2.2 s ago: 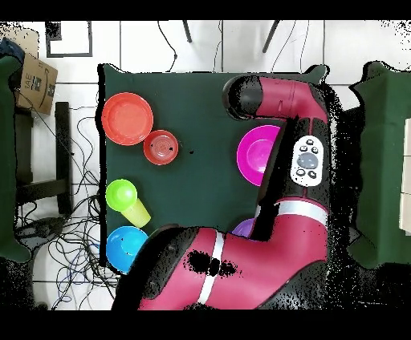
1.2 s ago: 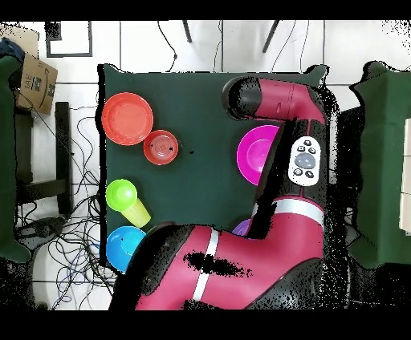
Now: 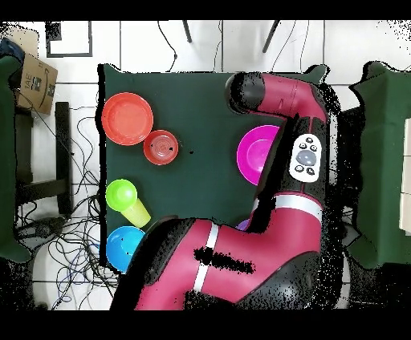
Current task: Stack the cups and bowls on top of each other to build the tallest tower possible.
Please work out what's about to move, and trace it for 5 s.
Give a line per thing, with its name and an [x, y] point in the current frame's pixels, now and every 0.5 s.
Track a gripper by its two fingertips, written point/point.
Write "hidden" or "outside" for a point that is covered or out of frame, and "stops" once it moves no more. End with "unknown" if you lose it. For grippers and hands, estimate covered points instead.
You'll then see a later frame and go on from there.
gripper: [256, 89]/[261, 94] [254, 82]/[263, 91] [250, 81]/[260, 90] [249, 80]/[258, 89] [251, 84]/[260, 94] [262, 82]/[271, 93] [270, 79]/[279, 90] [265, 84]/[274, 95] [246, 109]/[255, 120] [238, 125]/[247, 136] [230, 148]/[238, 160]

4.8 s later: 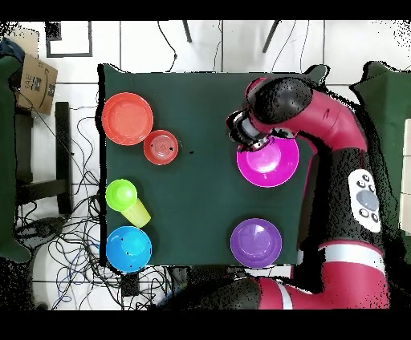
small red bowl: [161, 148] [161, 148] [161, 148] [161, 148] [161, 148] [161, 148] [161, 148] [160, 148] [162, 153] [155, 156] [153, 155]
gripper: [233, 137]/[242, 149] [222, 159]/[231, 169] [211, 165]/[220, 175] [196, 168]/[205, 177] [179, 163]/[188, 172] [170, 157]/[178, 166] [168, 157]/[176, 166] [164, 158]/[171, 167] [157, 162]/[165, 170] [162, 164]/[163, 165] [162, 163]/[163, 165]

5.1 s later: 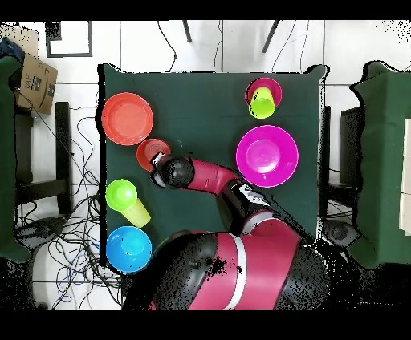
small red bowl: [153, 155] [157, 154] [164, 153] [174, 150] [183, 148] [194, 144] [209, 142] [223, 144] [235, 143] [245, 142] [247, 147]
gripper: [162, 163]/[163, 164] [166, 163]/[167, 164] [175, 162]/[175, 162] [184, 162]/[184, 162] [194, 162]/[194, 162] [205, 158]/[205, 158] [220, 156]/[220, 156] [236, 159]/[236, 159] [248, 157]/[248, 157] [259, 157]/[259, 157] [261, 161]/[261, 161]

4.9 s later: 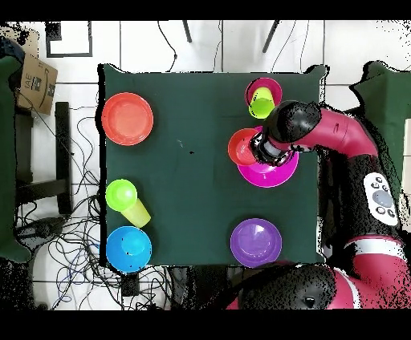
small red bowl: [247, 147] [248, 149] [251, 153] [257, 159] [263, 165] [264, 170] [264, 173] [263, 173] stops
gripper: [261, 160]/[261, 160] [263, 163]/[263, 163] [267, 166]/[267, 166] [272, 169]/[272, 169] [278, 175]/[278, 175] [278, 181]/[278, 181] [276, 184]/[276, 184] [276, 184]/[276, 184] [276, 184]/[276, 184] stops

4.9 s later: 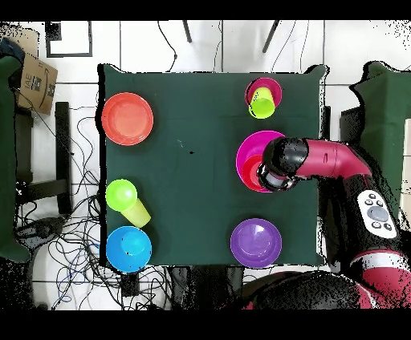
small red bowl: [260, 173] [260, 173] [259, 173] [259, 173] [260, 170] [273, 173] [275, 178] [275, 178] [268, 172] stops
large magenta bowl: [266, 162] [266, 162] [266, 162] [266, 162] [266, 162] [274, 170] [279, 176] [279, 176] [274, 174] [271, 173] [271, 173]
gripper: [273, 183]/[273, 183] [273, 183]/[273, 183] [272, 184]/[272, 184] [273, 182]/[273, 182] [273, 178]/[273, 178] [276, 179]/[287, 185] [280, 183]/[290, 189] [277, 182]/[287, 188] [268, 177]/[278, 183] [262, 175]/[273, 181] [258, 174]/[268, 181]

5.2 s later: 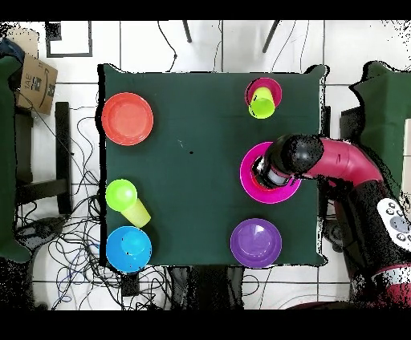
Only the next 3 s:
gripper: [257, 175]/[268, 182] [256, 175]/[267, 182] [243, 182]/[253, 189] [225, 183]/[235, 190] [210, 175]/[219, 182] [192, 180]/[202, 186] [198, 183]/[208, 187]

